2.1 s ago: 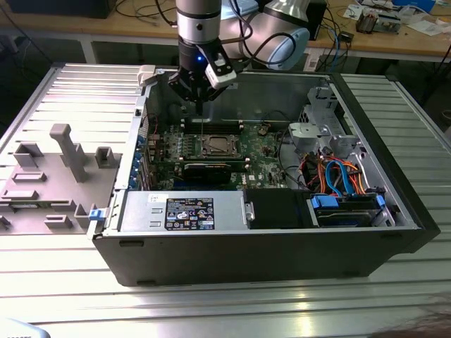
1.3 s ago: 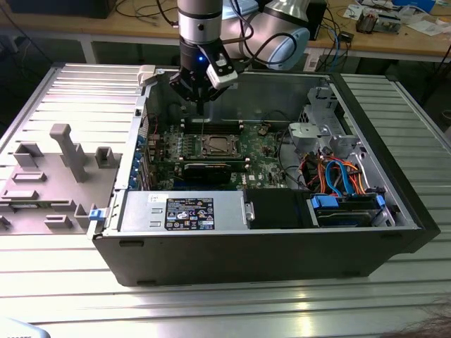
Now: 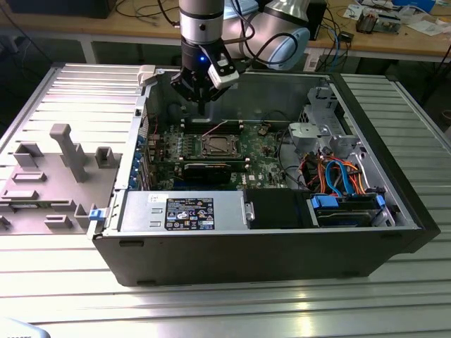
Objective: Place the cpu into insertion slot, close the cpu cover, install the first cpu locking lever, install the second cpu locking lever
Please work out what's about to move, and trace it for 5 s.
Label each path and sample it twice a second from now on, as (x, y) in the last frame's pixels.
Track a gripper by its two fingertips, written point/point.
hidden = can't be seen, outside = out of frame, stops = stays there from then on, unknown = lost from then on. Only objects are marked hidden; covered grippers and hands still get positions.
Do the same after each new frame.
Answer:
gripper: (201, 115)/(201, 115) (202, 117)/(202, 117) (203, 120)/(203, 120) (204, 120)/(204, 120) stops

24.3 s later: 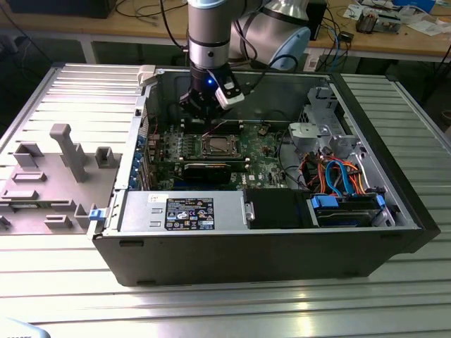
gripper: (207, 131)/(207, 131) (208, 132)/(208, 132) (212, 133)/(211, 133) (213, 135)/(213, 135) (215, 135)/(215, 135) (219, 135)/(219, 135) (224, 135)/(224, 135) stops

